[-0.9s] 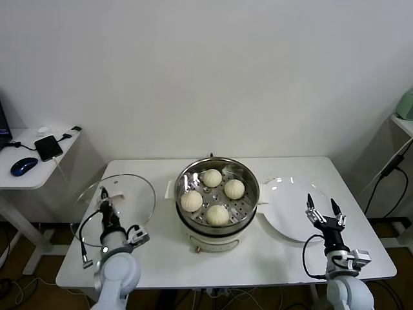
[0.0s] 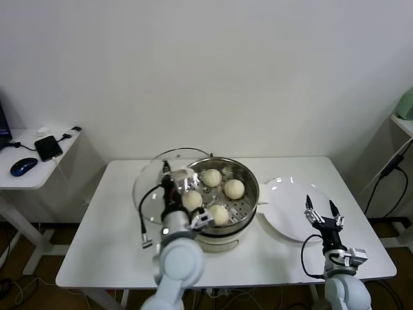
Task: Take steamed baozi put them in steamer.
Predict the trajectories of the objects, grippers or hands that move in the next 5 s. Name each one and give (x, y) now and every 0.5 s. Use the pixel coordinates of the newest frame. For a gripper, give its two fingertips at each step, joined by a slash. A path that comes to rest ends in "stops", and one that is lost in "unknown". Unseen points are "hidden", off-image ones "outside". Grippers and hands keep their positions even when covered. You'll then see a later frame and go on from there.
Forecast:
glass lid with white handle: (175, 185) (214, 185) (217, 185) (217, 187) (216, 189) stops
robot's left gripper: (157, 163)/(158, 165) (199, 160)/(200, 162) (208, 160)/(209, 162) (209, 163)/(209, 165) (209, 165)/(209, 167) (210, 167)/(210, 169) (208, 169)/(209, 170) (211, 169)/(211, 175) (214, 166)/(216, 183) (197, 163)/(204, 181) (144, 168)/(164, 183)
robot's right gripper: (332, 203)/(309, 197) (329, 203)/(307, 197) (328, 203)/(306, 197) (327, 203)/(305, 197) (326, 204)/(304, 197) (326, 204)/(304, 198) (326, 205)/(304, 198) (325, 204)/(303, 198) (327, 206)/(304, 199) (325, 206)/(303, 200) (314, 213)/(292, 209)

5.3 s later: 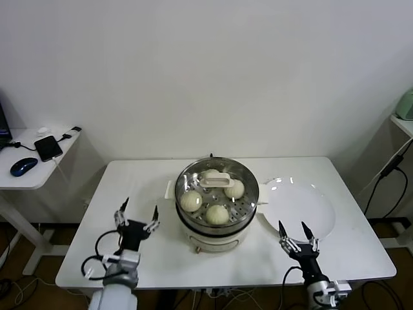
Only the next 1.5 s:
robot's left gripper: (129, 192)/(156, 201) (125, 233)/(154, 236) (124, 241)/(154, 243) (123, 243)/(154, 245)
robot's right gripper: (306, 222)/(283, 219) (303, 237)/(279, 236) stops

